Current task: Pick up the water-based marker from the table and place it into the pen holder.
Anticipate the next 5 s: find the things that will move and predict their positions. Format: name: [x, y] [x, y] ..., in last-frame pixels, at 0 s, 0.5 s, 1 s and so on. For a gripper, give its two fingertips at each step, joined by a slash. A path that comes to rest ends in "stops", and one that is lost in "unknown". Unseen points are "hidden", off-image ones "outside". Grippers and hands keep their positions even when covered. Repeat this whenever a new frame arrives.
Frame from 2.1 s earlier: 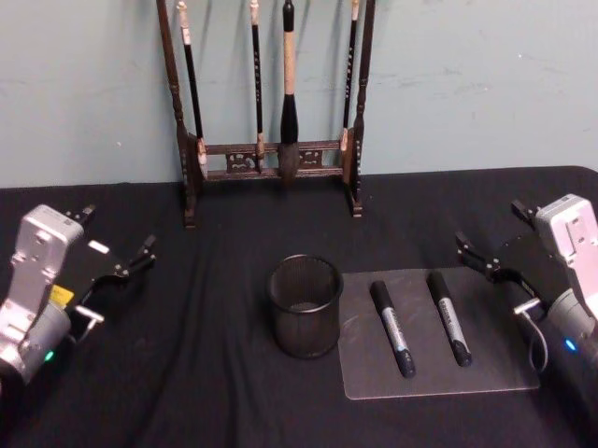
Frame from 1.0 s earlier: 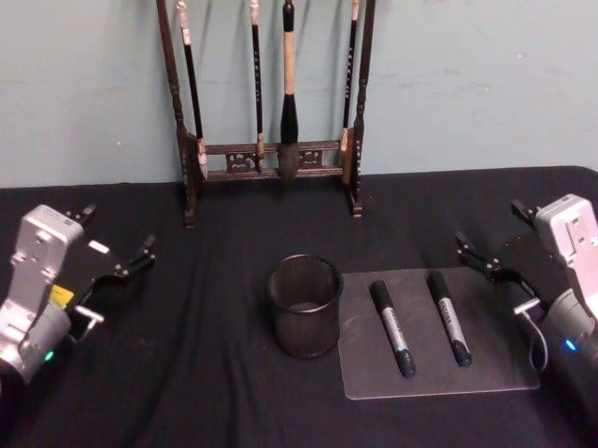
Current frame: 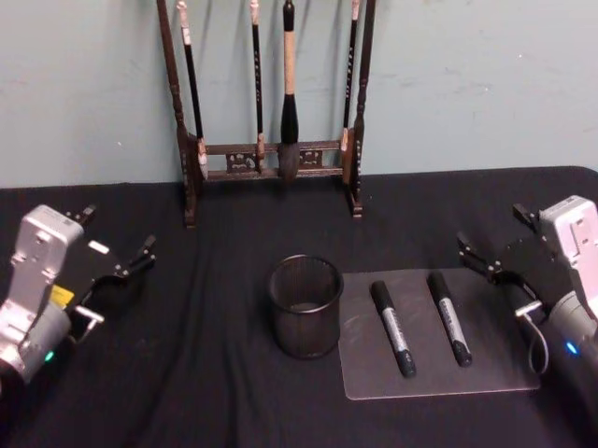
robot's right gripper: [464, 238]/[518, 209] [455, 248]/[508, 225] [431, 270]/[480, 244] [423, 290]/[470, 265] [423, 300]/[470, 276] [423, 307]/[469, 284] [421, 310]/[467, 286] [421, 312]/[466, 290] [421, 312]/[464, 290] [431, 306]/[454, 294] [438, 303]/[449, 298]

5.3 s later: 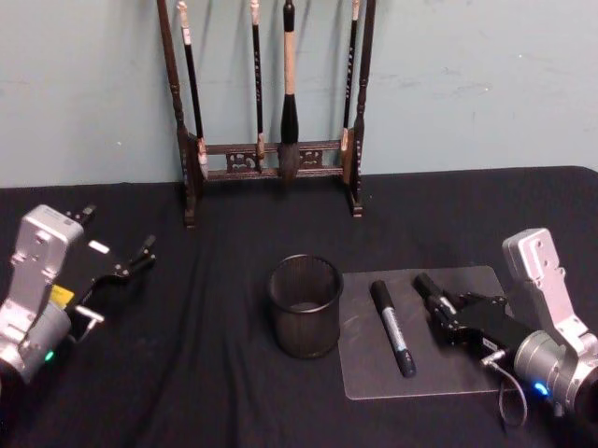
black marker with white label: [448, 311] [448, 294] [446, 282] [442, 269] [424, 255] [386, 241] [348, 226] [319, 223] [297, 226] [288, 226] [285, 228]
robot's right gripper: [436, 302]/[446, 297] [433, 284]/[443, 279] [430, 272]/[441, 266] [423, 269]/[434, 262] [411, 244]/[421, 237] [367, 222]/[377, 214] [329, 214]/[339, 206] [302, 214]/[312, 205] [279, 219]/[289, 209] [270, 218]/[280, 208] [267, 220]/[277, 211]

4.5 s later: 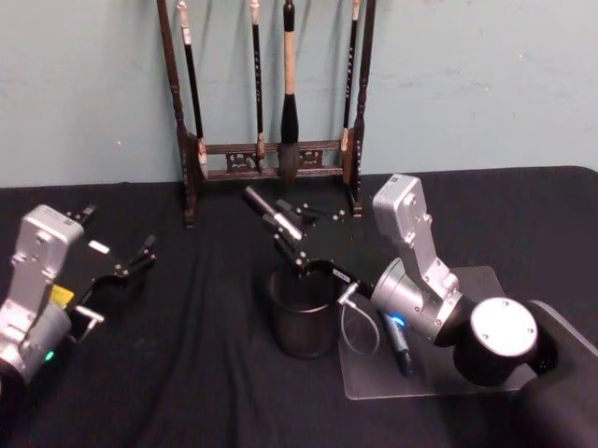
black marker with white label: [288, 226] [285, 228] [290, 255] [295, 283] [297, 294] stops
robot's right gripper: [270, 218]/[280, 208] [267, 220]/[277, 211] [259, 227]/[283, 202] [252, 236]/[292, 194] [264, 236]/[305, 195] [292, 232]/[336, 194] [318, 224]/[366, 192] [329, 226]/[378, 199] [342, 236]/[393, 214] [353, 249]/[405, 229] [357, 266]/[408, 244]

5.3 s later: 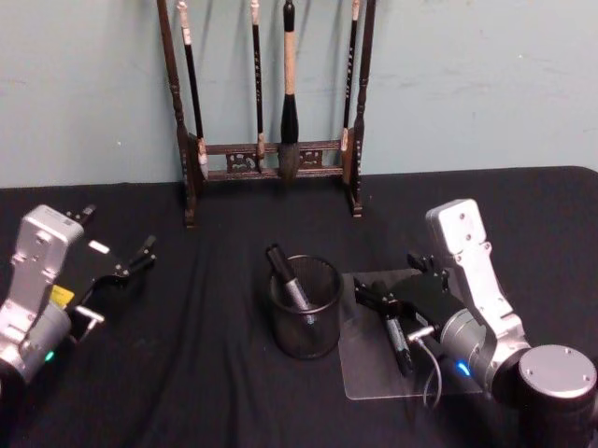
black marker with white label: [393, 329] [393, 329] [393, 329] [393, 329] [393, 329] [393, 329] [394, 328] [394, 326] [394, 324] [394, 315] [391, 296]
robot's right gripper: [360, 279]/[411, 256] [359, 297]/[409, 274] [359, 305]/[408, 283] [359, 310]/[407, 290] [358, 314]/[407, 293] [359, 317]/[407, 295] [361, 315]/[404, 295] [371, 310]/[394, 300] [377, 308]/[389, 303] [376, 300]/[388, 295] [372, 282]/[384, 277]

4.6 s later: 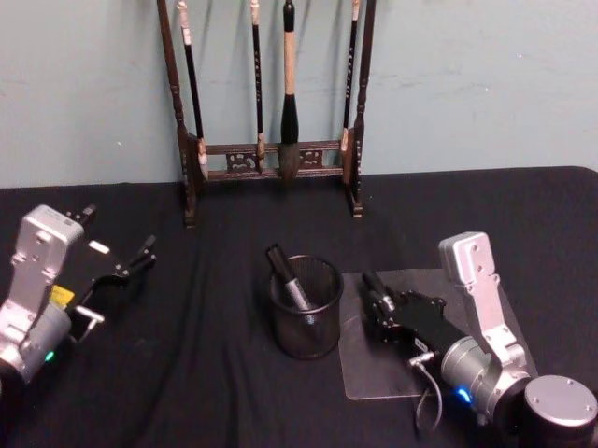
black marker with white label: [393, 312] [391, 292] [394, 276] [397, 261] [383, 245] [362, 231] [336, 221] [315, 219] [302, 224] [296, 227] [293, 226]
robot's right gripper: [376, 296]/[388, 291] [372, 278]/[384, 273] [379, 262]/[391, 257] [381, 246]/[394, 241] [366, 229]/[378, 223] [342, 216]/[354, 209] [316, 203]/[328, 196] [295, 206]/[307, 198] [282, 212]/[294, 204] [276, 216]/[288, 208] [273, 216]/[284, 207]

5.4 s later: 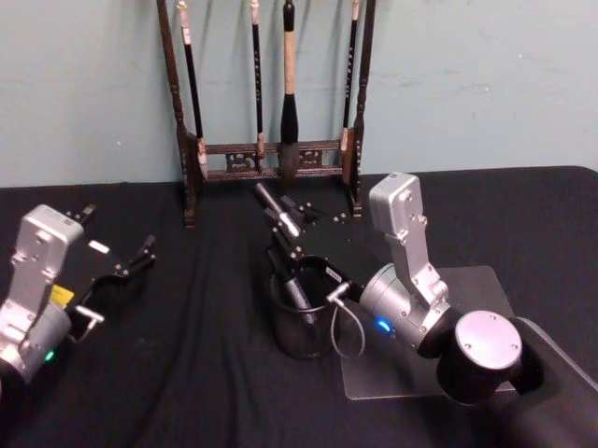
black marker with white label: [291, 226] [291, 268] [292, 297] stops
robot's right gripper: [272, 213]/[283, 205] [269, 215]/[285, 203] [258, 223]/[296, 195] [254, 226]/[300, 193] [266, 228]/[312, 196] [303, 221]/[352, 194] [344, 214]/[395, 193] [367, 228]/[420, 209] [372, 246]/[424, 229] stops

